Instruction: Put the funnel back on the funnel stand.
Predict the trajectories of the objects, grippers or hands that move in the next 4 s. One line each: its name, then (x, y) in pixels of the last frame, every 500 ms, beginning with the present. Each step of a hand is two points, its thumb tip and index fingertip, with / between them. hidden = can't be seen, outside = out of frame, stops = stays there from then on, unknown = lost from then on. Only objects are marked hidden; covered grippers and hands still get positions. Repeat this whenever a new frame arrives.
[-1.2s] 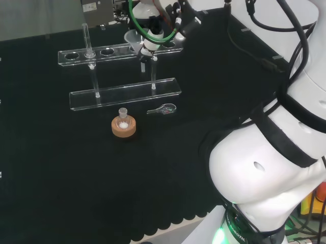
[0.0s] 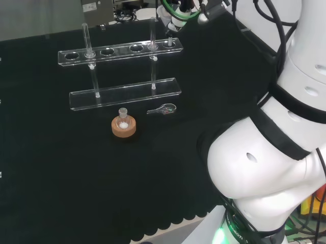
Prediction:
translucent plastic funnel: (167, 21) (170, 16) (169, 18) (169, 19) (168, 23) (168, 29) (167, 34) (167, 43) (167, 43)
five-fingered robot hand: (169, 34)/(170, 27) (172, 28)/(173, 22) (171, 30)/(172, 24) (170, 32)/(171, 26) (170, 36)/(171, 29) (170, 42)/(170, 35) (170, 45)/(170, 37) (170, 44)/(171, 35) (170, 43)/(172, 33)

